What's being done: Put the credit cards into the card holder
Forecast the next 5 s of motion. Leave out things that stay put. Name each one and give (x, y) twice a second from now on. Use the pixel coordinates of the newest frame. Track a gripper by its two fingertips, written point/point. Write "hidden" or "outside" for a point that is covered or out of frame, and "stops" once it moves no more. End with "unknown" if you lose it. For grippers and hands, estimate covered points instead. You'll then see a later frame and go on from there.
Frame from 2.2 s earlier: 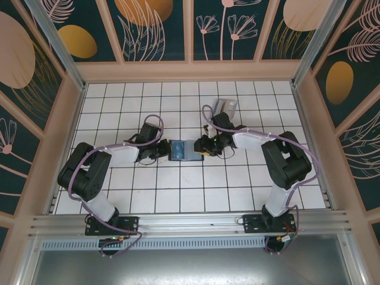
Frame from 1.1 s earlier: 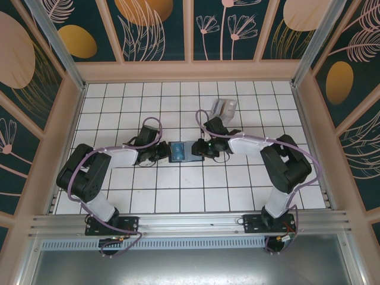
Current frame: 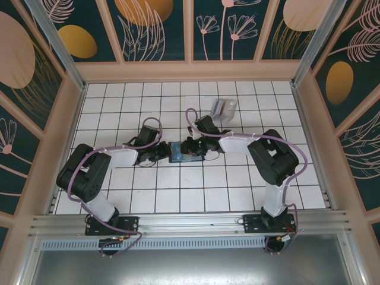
robot's left gripper: (168, 152)/(170, 152) (168, 152)/(171, 151) (168, 152)/(172, 150) (168, 152)/(172, 150) (168, 150)/(172, 149) (155, 141)/(161, 137) (156, 142)/(163, 139) (156, 140)/(163, 137) stops
robot's right gripper: (180, 152)/(183, 152) (178, 148)/(182, 149) (193, 151)/(203, 152) (192, 154)/(200, 156) (189, 153)/(195, 154) (173, 149)/(178, 150) (190, 127)/(198, 128) (218, 92)/(236, 99) (216, 101)/(231, 107) (215, 102)/(228, 107) (216, 103)/(223, 106)

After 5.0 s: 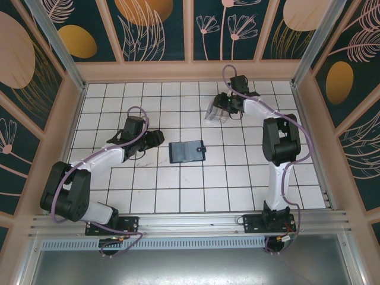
orange credit card: (221, 108) (220, 108) (220, 108) (222, 112) (212, 131) (200, 144) (192, 150) (189, 151) (187, 150) stops
robot's left gripper: (153, 140)/(162, 137) (153, 141)/(162, 138) (154, 142)/(163, 139) (154, 142)/(163, 139) (158, 146)/(166, 143) (166, 150)/(173, 148) (167, 154)/(174, 152) (168, 155)/(172, 154) (166, 154)/(169, 153) stops
robot's right gripper: (216, 103)/(223, 106) (217, 103)/(222, 105) (219, 104)/(219, 104) (224, 105)/(224, 105) (216, 133)/(216, 133) (201, 147)/(201, 147) (195, 148)/(195, 148) (194, 149)/(194, 149) (192, 149)/(192, 149) (189, 146)/(189, 146) (187, 147)/(187, 147)

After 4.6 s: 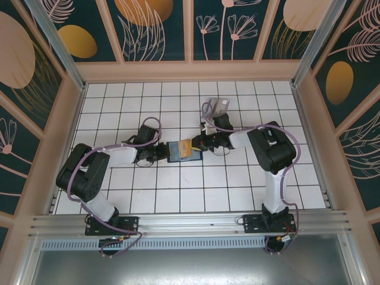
orange credit card: (185, 148) (184, 150) (183, 151) (178, 152) (174, 152) (173, 154) (174, 156) (175, 156) (175, 156) (172, 154) (170, 152)
robot's right gripper: (190, 146)/(190, 146) (187, 148)/(187, 148) (188, 150)/(188, 150) (183, 150)/(183, 150) (178, 150)/(178, 151) (178, 148)/(182, 150) (180, 154)/(180, 154) (179, 152)/(181, 152) (187, 150)/(194, 150) (187, 161)/(195, 162) (186, 159)/(188, 159)

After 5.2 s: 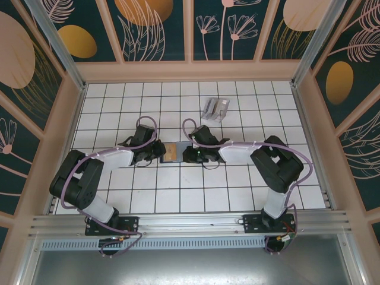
robot's left gripper: (162, 151)/(164, 150) (161, 150)/(163, 150) (159, 150)/(163, 148) (160, 150)/(164, 149) (160, 151)/(164, 150) (160, 151)/(164, 150) (155, 146)/(158, 144) (153, 150)/(160, 146) stops
robot's right gripper: (184, 158)/(187, 158) (176, 156)/(181, 157) (172, 153)/(177, 154) (181, 154)/(191, 155) (182, 157)/(190, 158) (180, 155)/(185, 156) (171, 151)/(175, 152) (165, 153)/(171, 155) (185, 123)/(192, 125) (219, 97)/(229, 103) (211, 99)/(226, 108)

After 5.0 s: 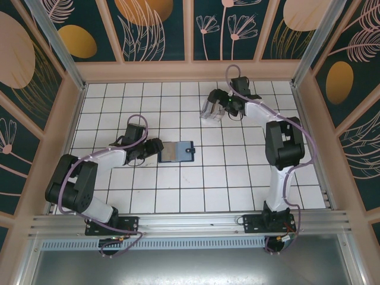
robot's left gripper: (151, 151)/(161, 146) (143, 149)/(159, 143) (141, 146)/(158, 141) (141, 149)/(159, 143) (141, 149)/(159, 144) (141, 149)/(159, 143) (141, 149)/(159, 143) (142, 149)/(159, 144) (142, 150)/(159, 145) stops
robot's right gripper: (211, 99)/(226, 108) (205, 94)/(221, 102) (204, 96)/(220, 104) (205, 97)/(221, 104) (202, 97)/(217, 105) (201, 94)/(215, 104) (203, 98)/(212, 104) (208, 102)/(210, 104) (210, 103)/(210, 103) (215, 106)/(215, 106) (215, 107)/(217, 108)

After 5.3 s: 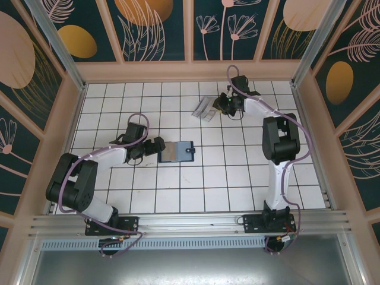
robot's right gripper: (214, 107)/(217, 109) (212, 104)/(216, 107) (208, 102)/(213, 105) (208, 101)/(213, 105) (207, 100)/(212, 104) (206, 101)/(208, 103) (206, 101)/(209, 104) (205, 102)/(209, 106) (206, 101)/(211, 106) (204, 99)/(210, 104) (203, 98)/(208, 102)

